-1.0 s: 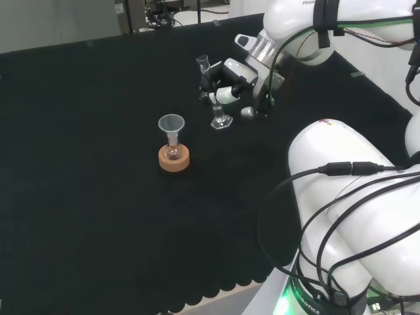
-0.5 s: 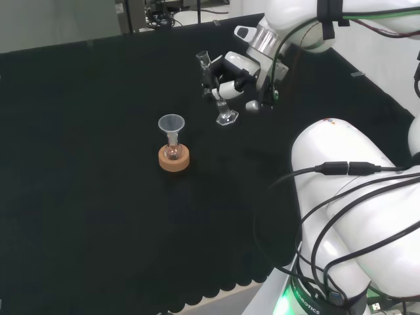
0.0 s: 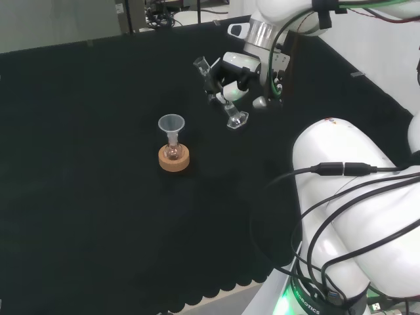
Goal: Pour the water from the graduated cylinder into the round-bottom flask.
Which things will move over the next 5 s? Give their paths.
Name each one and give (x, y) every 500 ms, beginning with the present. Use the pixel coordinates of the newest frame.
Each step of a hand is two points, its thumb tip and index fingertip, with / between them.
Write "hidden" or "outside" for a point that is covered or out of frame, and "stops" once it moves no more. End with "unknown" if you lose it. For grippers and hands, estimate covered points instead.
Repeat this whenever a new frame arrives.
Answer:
clear glass graduated cylinder: (219, 92) (221, 102) (224, 112) (225, 117) (234, 119) (233, 120) (227, 121) (222, 118) (219, 117) (217, 117) (215, 116)
white and black robot hand: (219, 98)/(211, 98) (221, 109)/(213, 108) (223, 119)/(215, 118) (225, 124)/(218, 124) (234, 125)/(226, 126) (234, 126)/(226, 128) (228, 127)/(221, 130) (223, 125)/(216, 128) (220, 124)/(213, 127) (217, 123)/(211, 127) (215, 123)/(209, 127)

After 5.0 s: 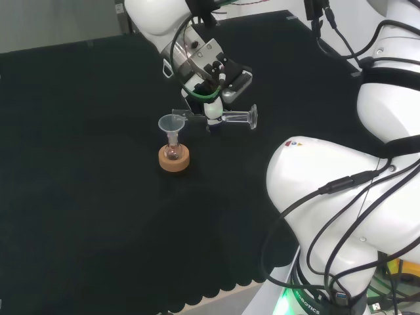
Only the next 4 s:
robot's hand: (213, 128) (215, 126) (215, 126) (215, 126) (216, 126) (208, 127) (217, 124) (211, 124) (219, 122)

